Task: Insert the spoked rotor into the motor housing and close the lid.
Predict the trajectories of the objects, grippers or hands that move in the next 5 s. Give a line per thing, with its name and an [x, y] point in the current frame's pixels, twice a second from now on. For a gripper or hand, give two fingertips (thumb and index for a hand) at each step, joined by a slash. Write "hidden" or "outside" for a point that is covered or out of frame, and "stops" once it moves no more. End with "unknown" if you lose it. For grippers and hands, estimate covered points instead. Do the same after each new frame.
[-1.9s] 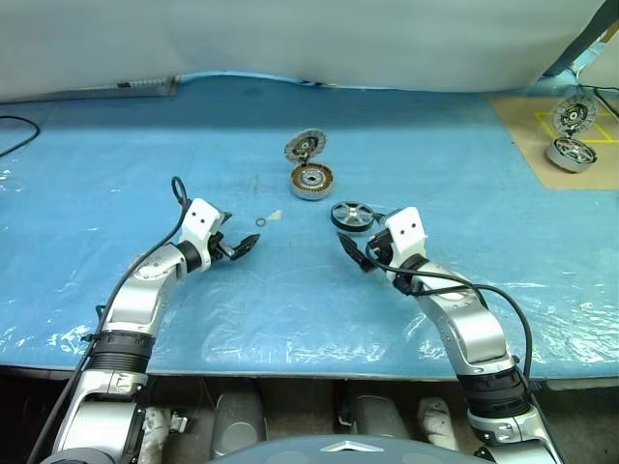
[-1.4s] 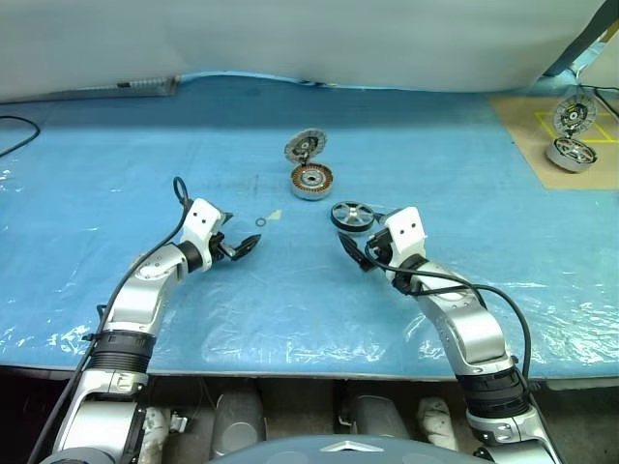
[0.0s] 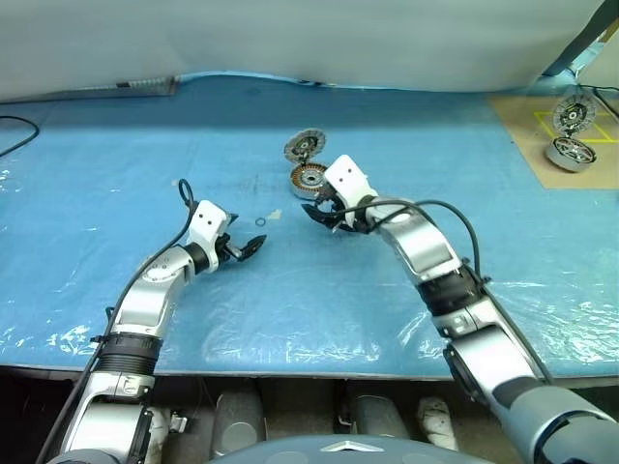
round metal motor housing: [311, 181] [308, 180] [304, 180] [303, 180] [302, 183] [300, 184] [297, 207] [299, 225] [305, 233] [306, 236] [310, 237]
round grey motor lid: [305, 145] [301, 145] [297, 144] [297, 144] [299, 154] [296, 154] [295, 175] [299, 193] [307, 197] stops
right gripper: [302, 204]/[324, 187] [297, 204]/[315, 185] [292, 205]/[305, 184] [290, 204]/[301, 185] [293, 196]/[298, 188] [292, 197]/[297, 188] [291, 223]/[296, 213] [293, 243]/[298, 233] [292, 245]/[300, 234] [289, 237]/[305, 216] [315, 237]/[333, 222]

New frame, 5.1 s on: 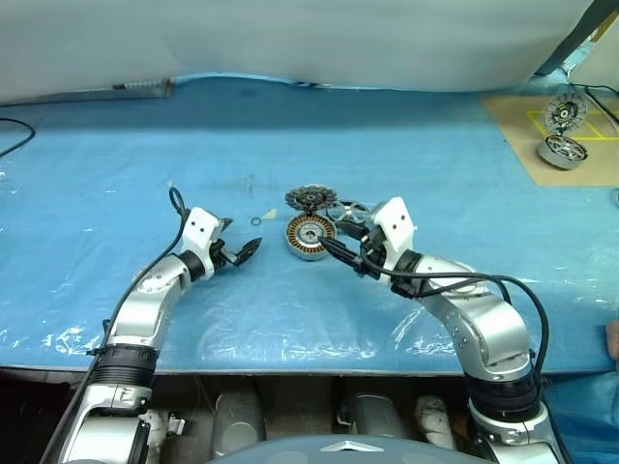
small ring washer: [256, 221] [256, 221] [266, 223] [285, 226] [304, 230] [313, 232] [316, 233] [312, 235] stops
left gripper: [261, 238]/[233, 219] [268, 228]/[243, 209] [280, 228]/[260, 211] [291, 229]/[280, 218] [303, 231]/[299, 225] [313, 233]/[310, 228] [319, 235]/[315, 229] [325, 246]/[309, 218] [310, 236]/[307, 232] [285, 253]/[282, 250] [279, 255]/[276, 253]
right gripper: [318, 237]/[337, 222] [317, 242]/[342, 222] [320, 245]/[348, 224] [326, 251]/[353, 230] [332, 258]/[359, 235] [332, 258]/[359, 236] [331, 256]/[358, 234] [332, 254]/[358, 233] [335, 246]/[352, 234] [325, 233]/[334, 228] [311, 234]/[317, 228]
human hand: [617, 364]/[611, 355] [617, 365]/[612, 356] [617, 366]/[612, 357] [617, 366]/[612, 357] [617, 366]/[612, 358] [617, 366]/[613, 358] [617, 366]/[613, 359] [617, 366]/[613, 359] [602, 356]/[597, 348] [486, 278]/[472, 265] [477, 286]/[461, 267]

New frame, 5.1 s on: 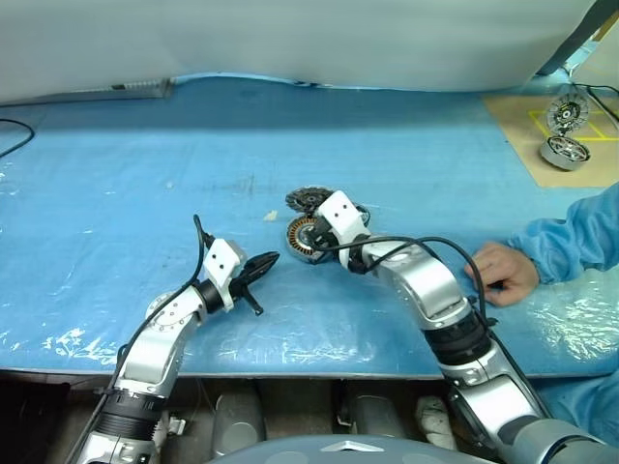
spoked rotor: [349, 217] hidden hidden hidden [347, 217] [348, 217] hidden [363, 251] stops
right gripper: [308, 235]/[313, 229] [306, 231]/[312, 226] [311, 228]/[317, 224] [319, 226]/[329, 221] [342, 232]/[366, 215] [344, 216]/[367, 199] [345, 216]/[368, 198] [348, 219]/[370, 202] [347, 233]/[371, 217] [347, 248]/[371, 231] [347, 257]/[372, 240]
human hand: [485, 296]/[469, 276] [484, 298]/[473, 280] [488, 299]/[478, 282] [487, 291]/[478, 274] [470, 244]/[453, 224] [378, 213]/[363, 198] [416, 221]/[407, 209] [435, 269]/[429, 252] outside outside outside

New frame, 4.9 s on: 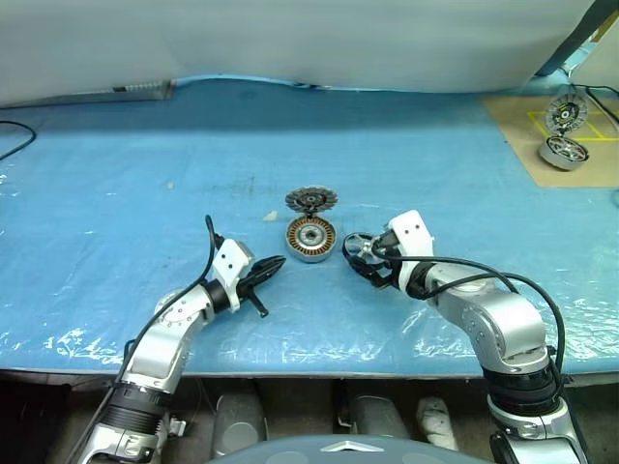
spoked rotor: [366, 251] [367, 246] [365, 246] [364, 246] [364, 246] [364, 248] [364, 251] [363, 251] [326, 244] [314, 233] [313, 230]
right gripper: [346, 257]/[371, 240] [350, 255]/[373, 242] [344, 256]/[372, 240] [347, 240]/[370, 230] [351, 242]/[368, 230] [355, 246]/[367, 236] [355, 252]/[366, 241] [356, 254]/[365, 245] [322, 248]/[331, 240] [309, 237]/[318, 230] [309, 234]/[317, 227]

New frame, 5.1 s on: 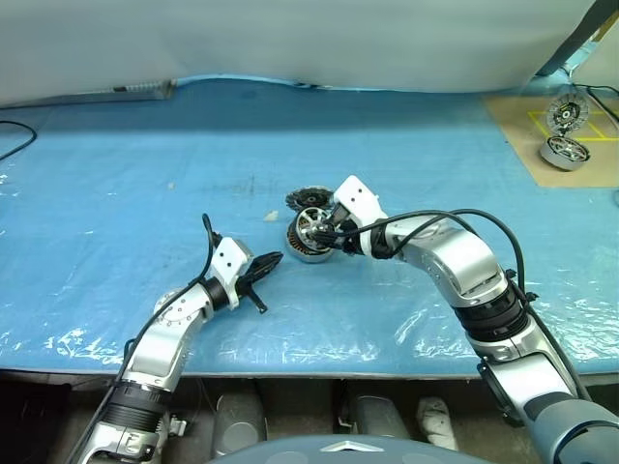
round grey motor lid: [310, 199] [310, 199] [310, 199] [310, 199] [309, 199] [305, 205] [305, 221] [305, 231] stops
right gripper: [309, 234]/[317, 227] [303, 228]/[320, 214] [306, 227]/[313, 223] [319, 228]/[324, 225] [336, 199]/[340, 196] [324, 177]/[328, 174] [305, 207]/[309, 204] [292, 228]/[297, 223] [292, 231]/[303, 219] [291, 235]/[308, 215] [291, 236]/[310, 214]

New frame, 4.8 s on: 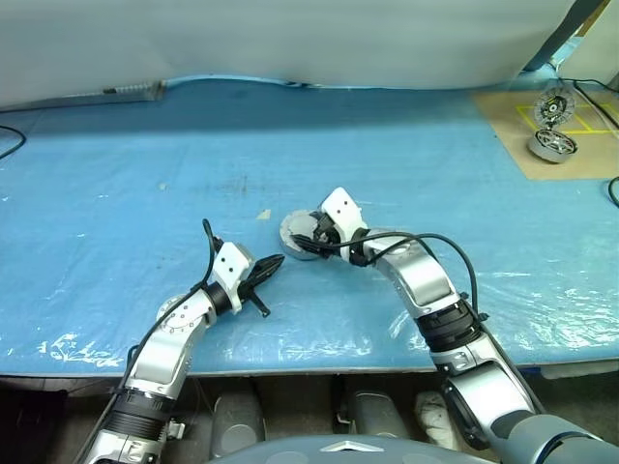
left gripper: [284, 256]/[281, 254] [283, 259]/[280, 257] [283, 259]/[280, 257] [269, 232]/[266, 233] [255, 206]/[252, 209] [277, 222]/[275, 225] [284, 229]/[282, 233] [286, 230]/[284, 234] stops
right gripper: [291, 236]/[310, 214] [290, 236]/[309, 214] [290, 238]/[309, 215] [289, 238]/[308, 215] [288, 239]/[307, 216] [287, 239]/[306, 216] [287, 240]/[306, 216] [294, 230]/[316, 214] [302, 218]/[329, 210] [312, 231]/[335, 234] [309, 235]/[327, 246]

